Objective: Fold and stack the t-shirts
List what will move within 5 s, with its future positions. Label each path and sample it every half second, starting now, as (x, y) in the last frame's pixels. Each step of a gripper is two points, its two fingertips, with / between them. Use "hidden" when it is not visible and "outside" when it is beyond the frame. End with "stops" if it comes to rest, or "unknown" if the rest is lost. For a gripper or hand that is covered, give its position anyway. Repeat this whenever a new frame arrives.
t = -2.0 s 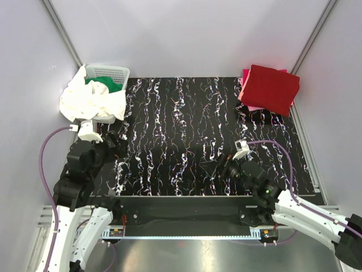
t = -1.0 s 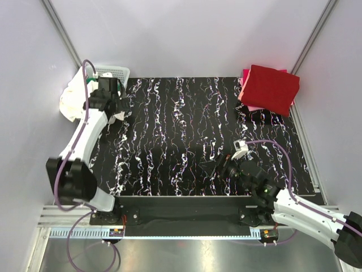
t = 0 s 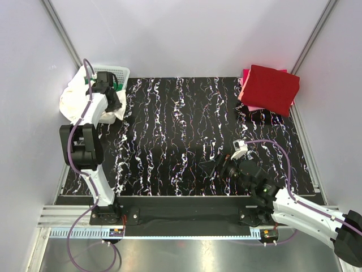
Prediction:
white t-shirt with robot print: (90, 100) (90, 99) (92, 96) (142, 124) (134, 126) (134, 126) (134, 126) (145, 127) (182, 131) (191, 132) (191, 132)
robot's left gripper: (112, 110)/(117, 108) (115, 107)/(115, 107) (122, 69)/(122, 69) (183, 105)/(202, 114) (145, 131)/(166, 137) (118, 146)/(140, 146) (115, 149)/(137, 148) (113, 148)/(136, 147) (114, 148)/(136, 147) (135, 155)/(154, 155) (152, 159)/(168, 158)
robot's right gripper: (200, 164)/(212, 163) (200, 164)/(212, 163) (203, 163)/(215, 163) (230, 156)/(243, 162) (192, 160)/(209, 162) (180, 148)/(194, 151) (180, 150)/(184, 151) (209, 122)/(209, 122) (247, 126)/(247, 126) (246, 136)/(246, 136) (243, 143)/(243, 143)

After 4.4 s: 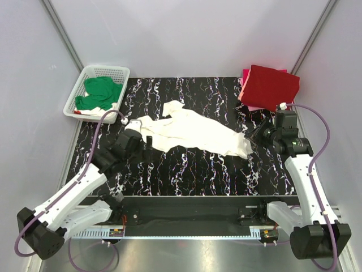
white t-shirt with robot print: (191, 132) (191, 132) (191, 132) (192, 134) (191, 140) (195, 145) (204, 168) (197, 172) (188, 166) stops
robot's left gripper: (132, 153)/(151, 154) (151, 158)/(168, 158) (165, 151)/(170, 151) (152, 111)/(152, 111) (130, 127)/(130, 127) (128, 130)/(128, 130) (102, 140)/(102, 141) (125, 102)/(130, 101) (120, 118)/(137, 111) (128, 140)/(138, 136) (134, 144)/(141, 141)
robot's right gripper: (246, 136)/(246, 136) (243, 143)/(243, 143) (243, 142)/(243, 142) (259, 123)/(259, 123) (273, 123)/(273, 123) (285, 123)/(285, 123) (347, 145)/(347, 145) (277, 67)/(281, 69) (223, 103)/(240, 108) (222, 144)/(236, 150) (218, 155)/(229, 160)

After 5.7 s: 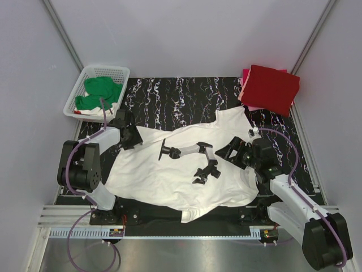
white t-shirt with robot print: (189, 165) (189, 165) (189, 165) (189, 165) (188, 161) (187, 158) (187, 158) (187, 157) (187, 151) (187, 141) (187, 139)
robot's left gripper: (133, 147)/(141, 143) (134, 146)/(141, 143) (135, 141)/(141, 138) (138, 141)/(138, 141) (138, 102)/(138, 102) (131, 107)/(143, 98) (128, 120)/(143, 112) (135, 135)/(149, 128) (137, 139)/(150, 132) (133, 139)/(146, 130) (128, 139)/(143, 131)
robot's right gripper: (216, 153)/(227, 159) (216, 153)/(227, 159) (215, 153)/(227, 159) (215, 153)/(227, 159) (215, 153)/(226, 159) (215, 153)/(227, 160) (222, 118)/(238, 125) (216, 121)/(232, 124) (209, 112)/(223, 115) (200, 88)/(213, 92) (208, 81)/(224, 85)

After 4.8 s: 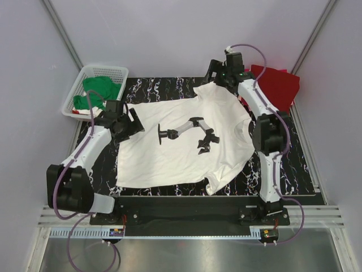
robot's left gripper: (129, 138)/(143, 130) (124, 145)/(140, 140) (126, 157)/(141, 151) (128, 159)/(143, 153) (128, 158)/(143, 152) (128, 158)/(143, 151) (129, 158)/(144, 152) (129, 158)/(144, 152) (129, 158)/(144, 152) (131, 161)/(145, 154) (130, 181)/(145, 174)
robot's right gripper: (204, 81)/(219, 84) (220, 147)/(234, 152) (229, 164)/(242, 169) (236, 168)/(236, 168) (247, 163)/(247, 163) (242, 157)/(255, 170) (228, 178)/(236, 185) (228, 186)/(233, 189) (228, 191)/(228, 191) (238, 176)/(238, 176) (246, 165)/(246, 165)

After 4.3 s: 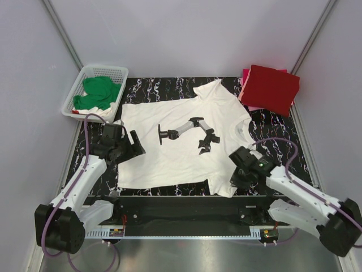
white t-shirt with robot print: (188, 139) (188, 139) (188, 139) (188, 139) (188, 139) (188, 138) (190, 135) (190, 132) (190, 129) stops
robot's left gripper: (129, 158)/(144, 151) (133, 174)/(148, 166) (126, 190)/(140, 179) (125, 190)/(137, 177) (124, 189)/(133, 179) (129, 183)/(129, 183) (129, 172)/(129, 172) (130, 157)/(130, 157) (129, 147)/(129, 147) (127, 147)/(127, 147) (127, 149)/(127, 149)
robot's right gripper: (232, 185)/(232, 185) (249, 170)/(249, 170) (238, 157)/(238, 157) (235, 158)/(235, 158) (237, 160)/(237, 160) (248, 169)/(248, 169) (255, 170)/(255, 170) (240, 141)/(240, 141) (236, 123)/(236, 123) (234, 117)/(234, 117) (232, 105)/(232, 105)

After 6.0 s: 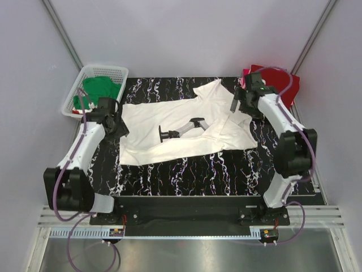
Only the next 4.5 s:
white t-shirt with robot print: (189, 126) (189, 126) (189, 126) (189, 126) (191, 126) (193, 129) (193, 133) (193, 137) stops
robot's left gripper: (112, 143)/(125, 136) (122, 171)/(135, 162) (122, 169)/(134, 158) (119, 171)/(131, 160) (126, 159)/(126, 159) (118, 158)/(118, 158) (116, 169)/(123, 161) (117, 155)/(125, 148) (111, 149)/(121, 144) (110, 148)/(120, 144)
robot's right gripper: (235, 112)/(252, 117) (252, 145)/(263, 156) (247, 144)/(254, 152) (251, 144)/(251, 145) (251, 145)/(251, 145) (261, 151)/(261, 151) (260, 150)/(269, 167) (237, 144)/(245, 151) (220, 149)/(225, 153) (220, 147)/(222, 148)

